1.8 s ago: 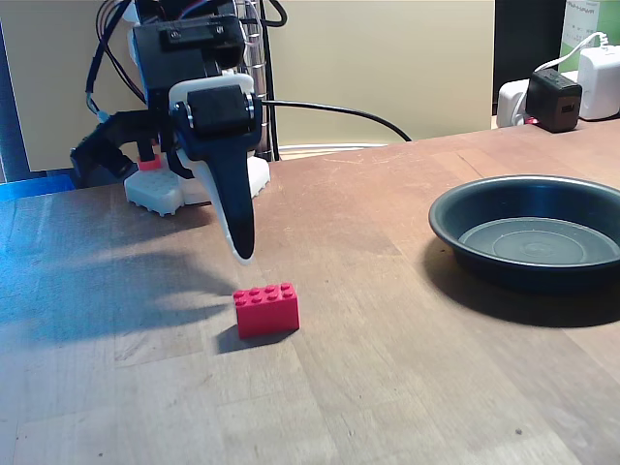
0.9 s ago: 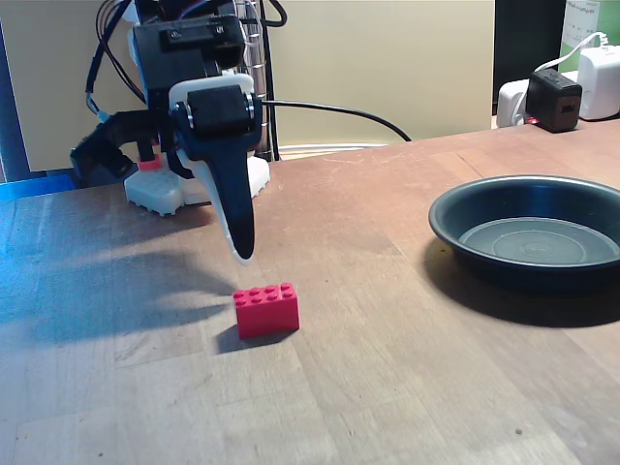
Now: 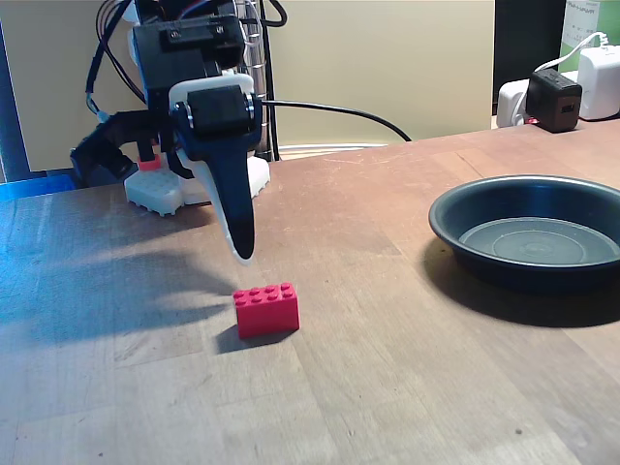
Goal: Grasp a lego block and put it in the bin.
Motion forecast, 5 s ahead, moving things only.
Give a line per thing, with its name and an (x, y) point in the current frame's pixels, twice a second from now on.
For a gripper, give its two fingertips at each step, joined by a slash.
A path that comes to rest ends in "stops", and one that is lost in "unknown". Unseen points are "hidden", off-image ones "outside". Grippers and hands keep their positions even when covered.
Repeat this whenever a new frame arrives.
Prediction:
red lego block: (266, 310) (266, 310) (266, 310) (266, 310) (266, 310) (266, 310) (266, 310) (266, 310) (264, 303) (260, 285) (297, 237)
black and white gripper: (244, 263)/(246, 257) (244, 263)/(246, 257) (239, 244)/(240, 239) (234, 226)/(235, 221) (240, 219)/(243, 220) (250, 233)/(257, 240) (251, 261)/(264, 279) (250, 276)/(267, 307) (252, 281)/(271, 313) (251, 275)/(267, 300) (291, 234)/(305, 254)

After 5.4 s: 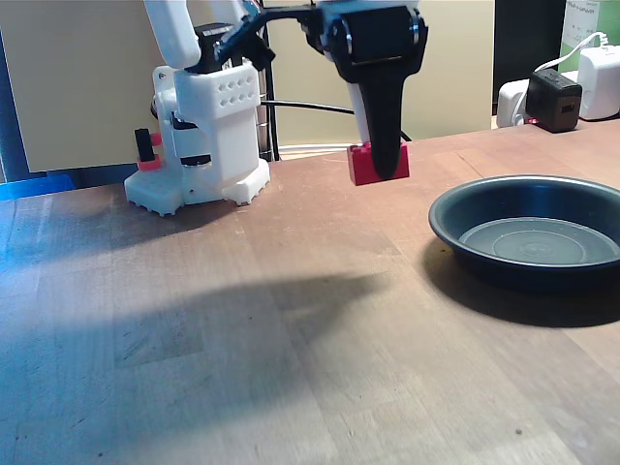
red lego block: (379, 162) (455, 166) (509, 193) (539, 229) (542, 244) stops
black and white gripper: (371, 159)/(386, 177) (447, 162)/(462, 180) (502, 189)/(517, 207) (531, 222)/(548, 244) (525, 227)/(546, 253) (498, 164)/(511, 174) (368, 130)/(379, 131) (260, 155)/(270, 153) (212, 190)/(219, 186) (208, 236)/(212, 232) (210, 254)/(214, 250)

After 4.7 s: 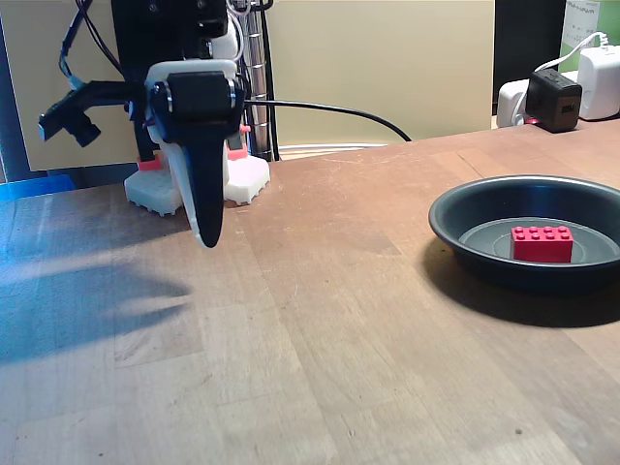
black and white gripper: (206, 247)/(210, 245) (213, 259)/(216, 253) stops

